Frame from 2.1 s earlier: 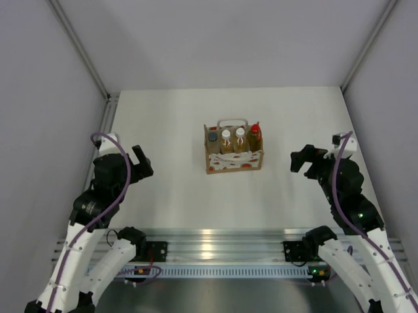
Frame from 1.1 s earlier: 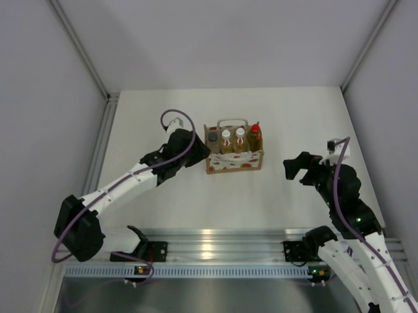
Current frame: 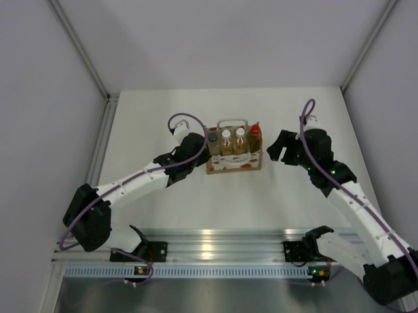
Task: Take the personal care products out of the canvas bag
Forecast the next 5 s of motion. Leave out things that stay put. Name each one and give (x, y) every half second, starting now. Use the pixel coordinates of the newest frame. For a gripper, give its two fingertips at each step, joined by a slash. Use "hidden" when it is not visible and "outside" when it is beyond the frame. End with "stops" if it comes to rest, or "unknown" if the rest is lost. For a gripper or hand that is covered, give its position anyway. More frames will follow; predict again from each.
yellow bottle with red cap: (253, 143) (253, 143) (253, 143) (253, 143) (253, 143) (255, 138) (262, 127) (273, 132) (285, 168) (284, 182) (281, 182)
robot's right gripper: (268, 149)/(283, 151) (252, 126)/(264, 125) (250, 125)/(260, 123) (250, 128)/(257, 127) (251, 128)/(256, 127) (251, 122)/(257, 122) (257, 105)/(263, 104) (277, 103)/(284, 102) (287, 153)/(293, 153) (285, 166)/(291, 165) (278, 154)/(292, 152)

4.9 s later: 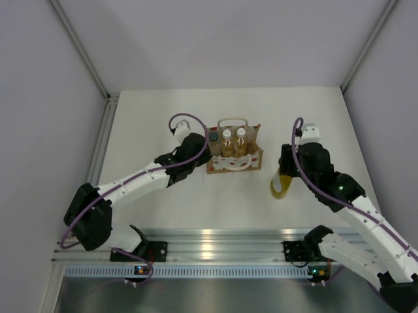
amber bottle with white cap: (240, 145) (240, 145) (240, 145) (240, 145) (240, 145) (242, 145) (245, 138) (252, 121) (293, 122) (287, 146) (279, 135)
robot's right gripper: (280, 160)/(293, 158) (256, 142)/(268, 139) (238, 131)/(248, 129) (234, 130)/(243, 128) (237, 131)/(242, 130) (238, 133)/(244, 131) (243, 124)/(249, 122) (251, 100)/(258, 98) (294, 98)/(301, 98) (288, 129)/(294, 128) (279, 117)/(284, 117)

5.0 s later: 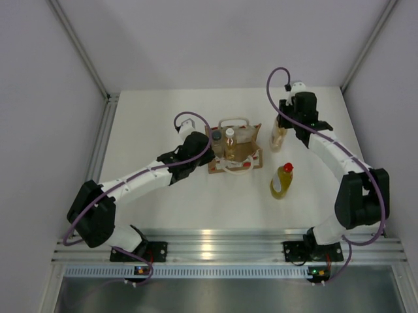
amber bottle with white cap: (230, 145) (230, 145) (230, 145) (230, 145) (230, 145) (231, 145) (235, 143) (244, 134) (272, 112) (298, 115) (303, 125)
robot's right gripper: (279, 117)/(284, 116) (271, 105)/(285, 105) (232, 130)/(242, 128) (224, 133)/(233, 131) (223, 133)/(232, 131) (225, 132)/(231, 130) (229, 130)/(234, 129) (239, 114)/(245, 112) (276, 88)/(283, 88) (319, 87)/(325, 88) (306, 116)/(311, 116)

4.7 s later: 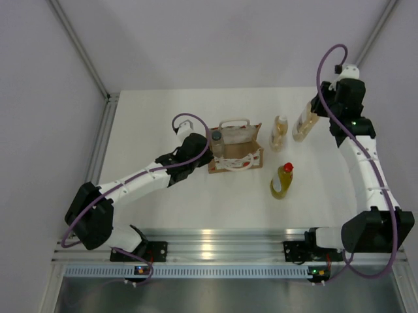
amber bottle with white cap: (306, 121) (301, 129) (297, 135) stops
clear bottle with dark cap: (217, 147) (217, 147) (217, 147) (217, 147) (217, 147) (217, 147) (218, 147) (218, 147) (219, 146) (220, 143) (220, 131)
robot's right gripper: (313, 101)/(319, 101) (301, 118)/(307, 118) (296, 115)/(308, 114) (271, 103)/(289, 102) (212, 142)/(227, 137) (207, 141)/(222, 136) (209, 141)/(224, 136) (210, 143)/(224, 139) (212, 141)/(221, 138) (213, 140)/(222, 136) (215, 127)/(225, 124)

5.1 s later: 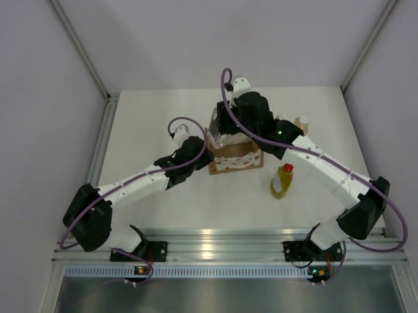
clear bottle with dark cap: (219, 127) (242, 106) (274, 112) (298, 139) (304, 157) (303, 163) stops
robot's left gripper: (207, 157)/(213, 153) (199, 158)/(217, 149) (193, 149)/(213, 141) (167, 151)/(190, 146) (148, 157)/(173, 154) (147, 164)/(172, 163) (142, 163)/(168, 160) (123, 163)/(147, 153) (117, 163)/(142, 154) (110, 167)/(136, 159) (105, 175)/(132, 167)
robot's right gripper: (216, 121)/(227, 117) (242, 97)/(252, 95) (280, 89)/(291, 88) (301, 130)/(313, 130) (302, 158)/(313, 158) (301, 155)/(312, 156) (297, 145)/(315, 146) (301, 135)/(327, 136) (306, 150)/(334, 149) (318, 164)/(348, 165) (321, 168)/(351, 168)

